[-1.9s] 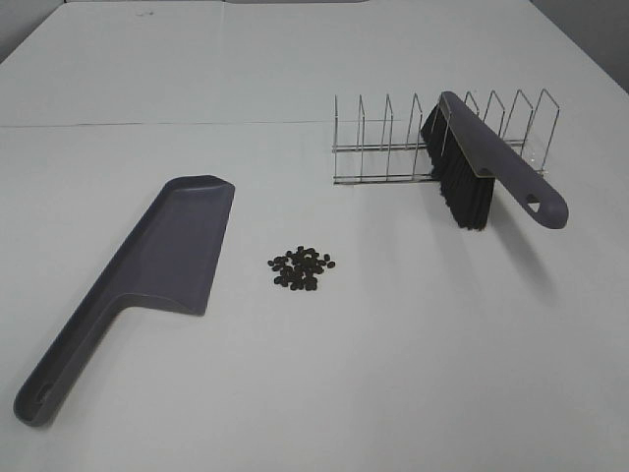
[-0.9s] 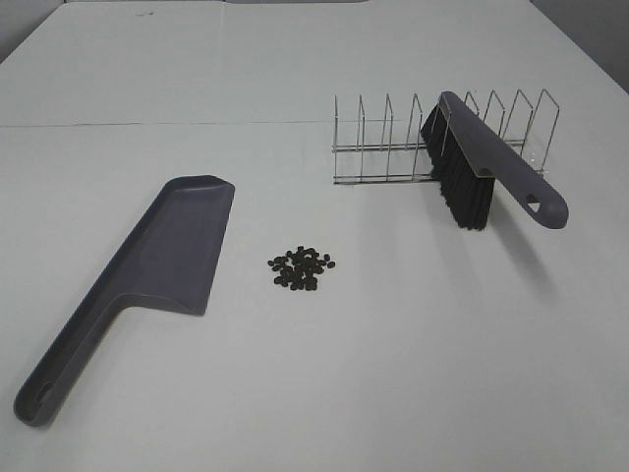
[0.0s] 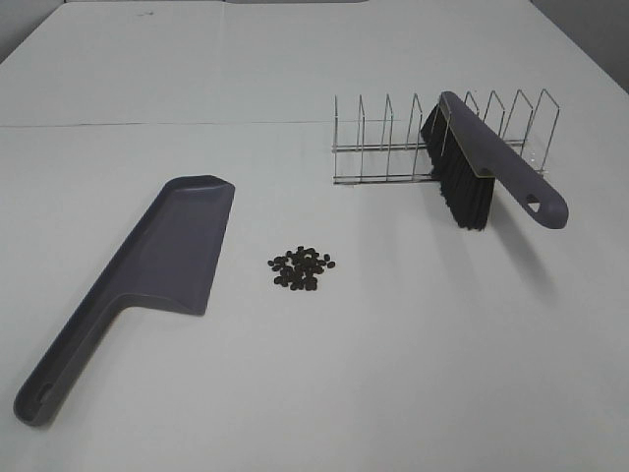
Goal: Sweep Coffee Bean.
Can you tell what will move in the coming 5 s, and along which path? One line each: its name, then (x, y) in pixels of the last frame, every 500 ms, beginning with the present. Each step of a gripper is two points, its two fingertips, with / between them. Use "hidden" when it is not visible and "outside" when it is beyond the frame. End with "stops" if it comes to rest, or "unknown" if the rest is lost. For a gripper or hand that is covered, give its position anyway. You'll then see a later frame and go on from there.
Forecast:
left gripper: outside outside outside outside outside outside (0, 269)/(76, 281) (26, 316)/(121, 334) (49, 322)/(129, 337) (72, 315)/(120, 325) (74, 317)/(108, 326)

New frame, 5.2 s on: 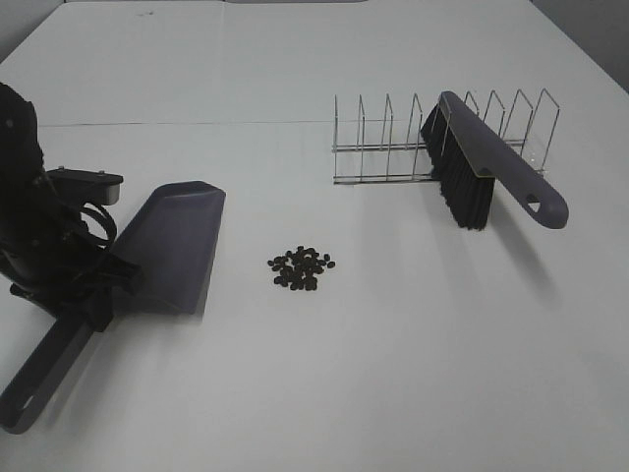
dark gray dustpan: (128, 287) (117, 294) (114, 282) (112, 281) (111, 280) (110, 280) (110, 281) (110, 283) (112, 291) (152, 298) (170, 299)
gray hand brush with black bristles: (484, 163) (484, 163) (484, 163) (484, 163) (484, 163) (484, 163) (485, 163) (495, 158) (533, 135) (586, 170) (576, 212)
left gripper: (67, 322)/(101, 330) (50, 329)/(86, 339) (49, 317)/(86, 327) (48, 316)/(86, 325) (47, 314)/(85, 323) (47, 314)/(85, 323) (47, 314)/(85, 323) (47, 315)/(85, 324) (46, 323)/(85, 332) (88, 330)/(125, 340) (107, 333)/(143, 343)
right gripper: outside outside outside outside (458, 124)/(541, 121) (445, 159)/(515, 156) (451, 164)/(503, 160) (466, 162)/(499, 158) (499, 136)/(539, 133) (558, 173)/(604, 169) (550, 215)/(594, 212)

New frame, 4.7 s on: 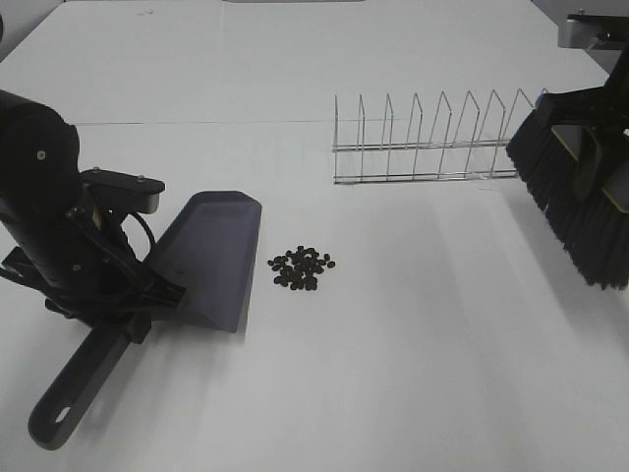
dark gray dustpan: (165, 300) (173, 298) (179, 297) (176, 295) (176, 295) (175, 296) (175, 296) (175, 296) stops
gray hand brush with black bristles: (604, 197) (562, 220) (511, 243) (411, 265) (296, 294) (260, 276) (303, 260) (363, 245) (403, 230) (440, 225) (475, 225)
pile of coffee beans: (301, 267) (301, 267) (301, 267) (301, 267) hidden (187, 256) (189, 256) stops
left gripper: (102, 332)/(139, 342) (110, 333)/(145, 343) (115, 334)/(150, 344) (110, 331)/(144, 342) (110, 331)/(144, 342) (109, 332)/(143, 344) (108, 332)/(143, 344) (108, 333)/(143, 345) (109, 333)/(143, 345) (111, 335)/(145, 346) (114, 338)/(149, 348)
right gripper: (581, 199)/(627, 196) (535, 223)/(577, 220) (480, 248)/(517, 243) (378, 267)/(414, 262) (265, 275)/(304, 280) (236, 253)/(276, 259) (272, 241)/(312, 242) (327, 232)/(366, 229) (366, 221)/(406, 217) (404, 217)/(443, 213) (441, 218)/(478, 215)

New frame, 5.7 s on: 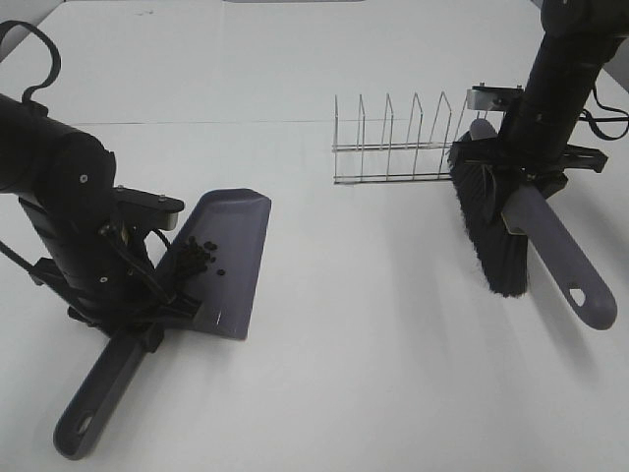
dark gray dustpan: (181, 302) (181, 302) (181, 302) (181, 302) (180, 303) (179, 304) (182, 297) (219, 257) (229, 253) stops
gray hand brush with black bristles: (521, 226) (508, 214) (497, 194) (481, 163) (485, 166) stops
pile of coffee beans: (193, 262) (193, 262) (193, 262) (193, 262) (192, 262) (192, 263) (194, 258) (223, 228) (229, 229) stops
left gripper: (118, 341)/(153, 351) (118, 341)/(153, 351) (118, 341)/(153, 351) (118, 341)/(153, 351) (117, 343)/(152, 353) (116, 343)/(151, 354) (119, 335)/(154, 345) (166, 296)/(196, 303) (180, 293)/(213, 299) (99, 238)/(156, 245) (13, 168)/(31, 176)
right gripper: (489, 220)/(526, 216) (481, 211)/(516, 208) (471, 194)/(506, 191) (457, 163)/(491, 161) (446, 159)/(497, 158) (443, 133)/(504, 136) (461, 89)/(527, 99) (519, 108)/(598, 124) (594, 130)/(627, 149) outside outside

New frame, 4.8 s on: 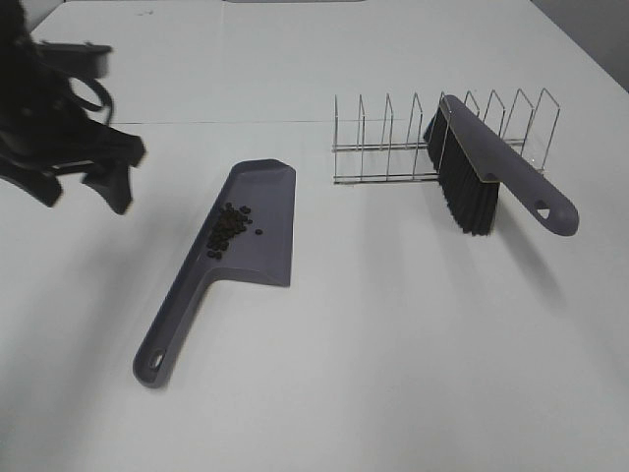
left gripper: (51, 205)/(122, 212) (0, 155)/(0, 163) outside outside outside outside outside outside outside outside outside

